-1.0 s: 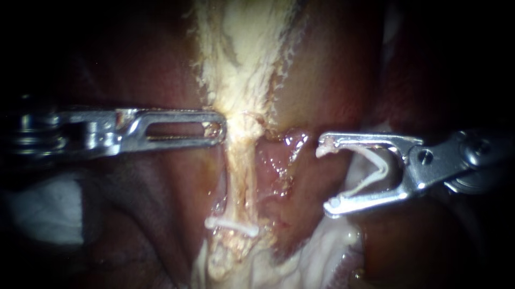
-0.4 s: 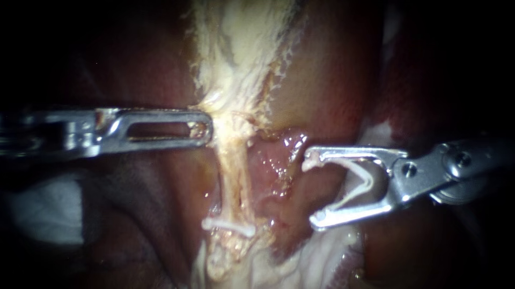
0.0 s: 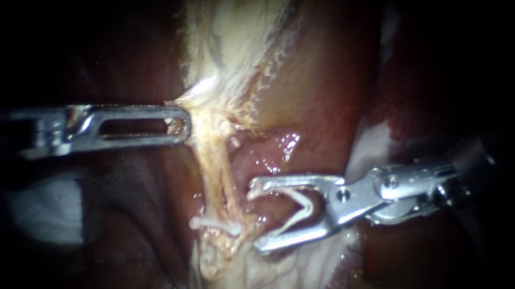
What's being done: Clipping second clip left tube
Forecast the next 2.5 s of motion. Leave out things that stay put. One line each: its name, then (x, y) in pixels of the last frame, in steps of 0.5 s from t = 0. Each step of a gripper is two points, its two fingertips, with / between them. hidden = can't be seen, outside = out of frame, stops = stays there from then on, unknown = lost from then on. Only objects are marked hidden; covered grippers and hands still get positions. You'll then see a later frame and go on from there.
white surgical clip: (285, 211) (250, 215) (233, 215) (214, 213) (204, 214) (198, 216)
left gripper: (192, 127)/(189, 122) (183, 130)/(181, 125) stops
right gripper: (250, 185)/(257, 247) (220, 193)/(224, 249) (202, 193)/(207, 247) (189, 193)/(187, 242) (181, 198)/(177, 238) (174, 209)/(170, 228)

